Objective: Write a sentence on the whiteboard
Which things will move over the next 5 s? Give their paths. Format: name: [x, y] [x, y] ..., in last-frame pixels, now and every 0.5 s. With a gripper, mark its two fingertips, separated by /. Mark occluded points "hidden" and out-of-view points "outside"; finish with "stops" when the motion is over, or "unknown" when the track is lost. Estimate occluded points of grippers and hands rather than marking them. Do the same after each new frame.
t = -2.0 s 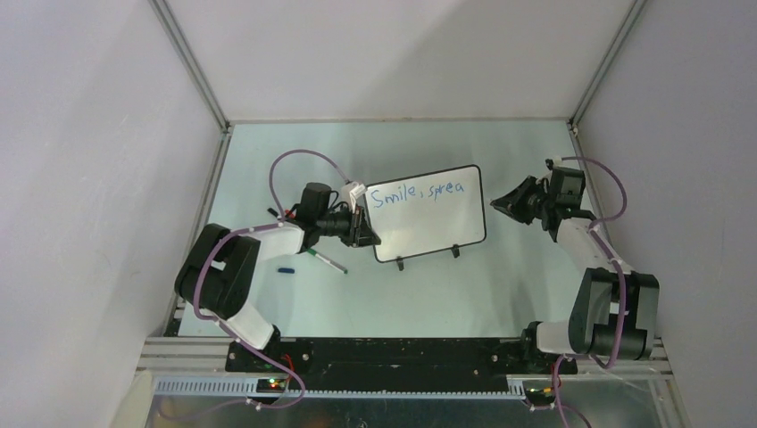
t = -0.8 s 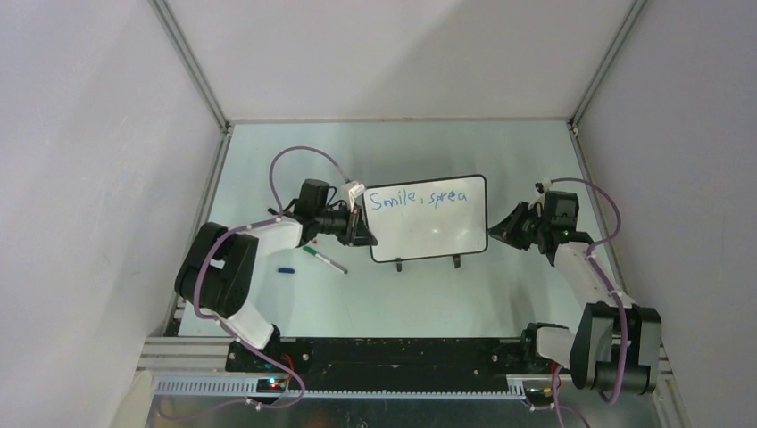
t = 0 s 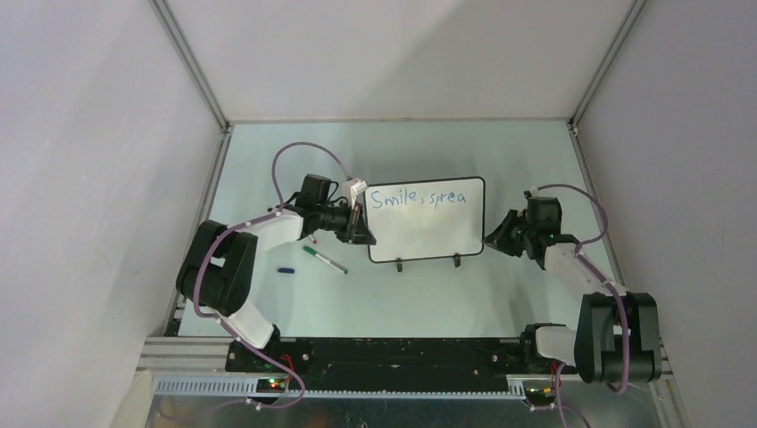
robot's right gripper: [483, 241]/[484, 241] [487, 252]/[489, 253] [506, 214]/[507, 215] [480, 209]/[481, 209] stops

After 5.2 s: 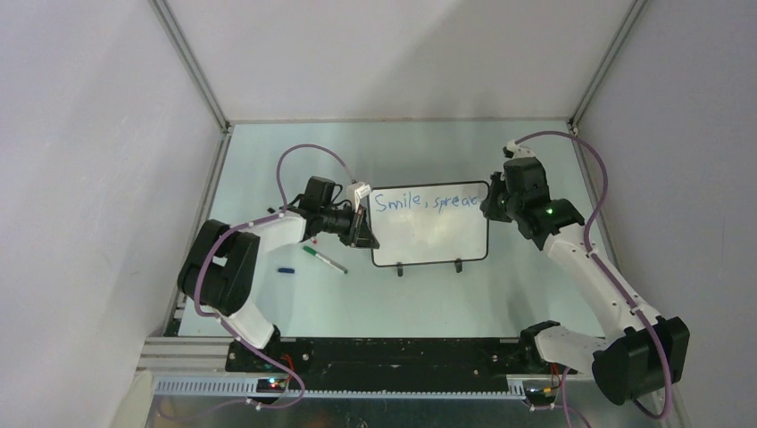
blue-ink marker: [485, 207] [483, 200] [484, 201] [486, 209] [488, 205] [491, 200] [492, 201] [464, 206] [431, 221] [413, 228] [407, 225]
robot's left gripper: [378, 245]/[378, 246] [378, 245]/[378, 246] [378, 245]/[378, 246] [378, 245]/[378, 246] [375, 244]/[377, 246] [349, 237]/[368, 247] [310, 229]/[336, 231] [327, 237]/[349, 238] [356, 225]/[368, 229] [371, 225]/[376, 227] [372, 230]/[374, 230]
robot's right gripper: [484, 206]/[486, 206] [483, 199]/[484, 199] [483, 200]/[485, 200] [485, 211]/[487, 211] [487, 206]/[488, 206] [485, 199]/[487, 199] [486, 198]/[487, 198] [459, 206]/[461, 206] [424, 224]/[426, 223] [412, 230]/[413, 229] [407, 232]/[408, 231]

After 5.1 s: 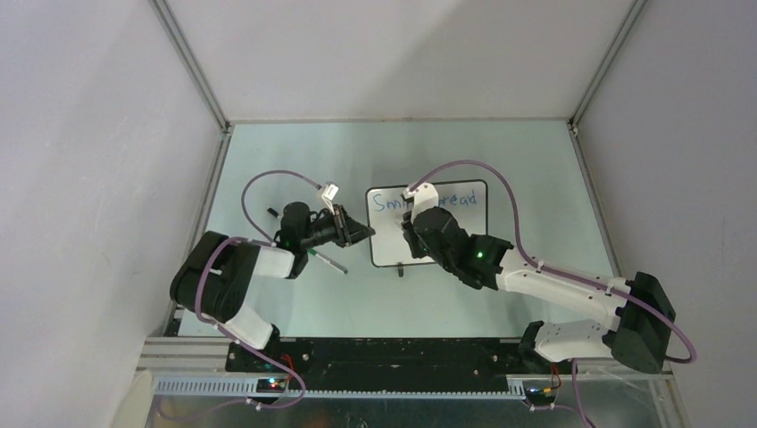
robot's right gripper: [407, 233]/[408, 232] [405, 233]/[407, 233] [405, 234]/[406, 234] [404, 241]/[406, 240] [399, 237]/[401, 237] [398, 238]/[399, 237] [399, 237]/[400, 237] [394, 234]/[396, 234] [394, 239]/[395, 239] [400, 243]/[401, 242] [397, 248]/[398, 247]

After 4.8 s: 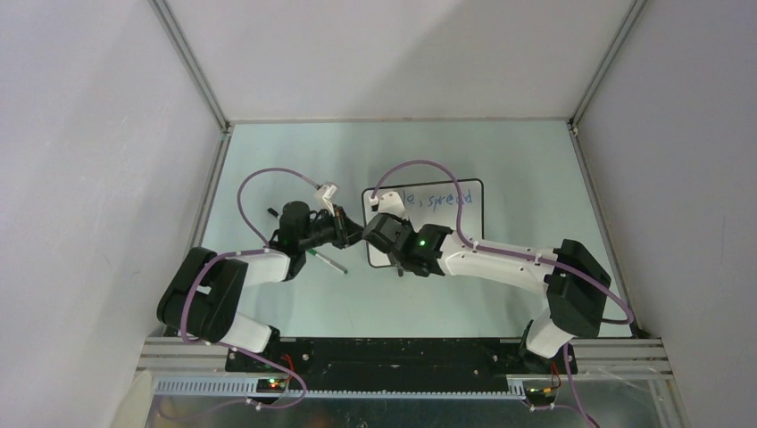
robot's right gripper: [398, 245]/[400, 245] [394, 249]/[395, 248] [388, 244]/[390, 243] [399, 235]/[401, 234] [403, 232]/[405, 231] [403, 232]/[405, 232] [403, 236]/[405, 236] [404, 244]/[405, 243] [411, 241]/[412, 240] [413, 236]/[415, 235] [413, 229]/[414, 228]

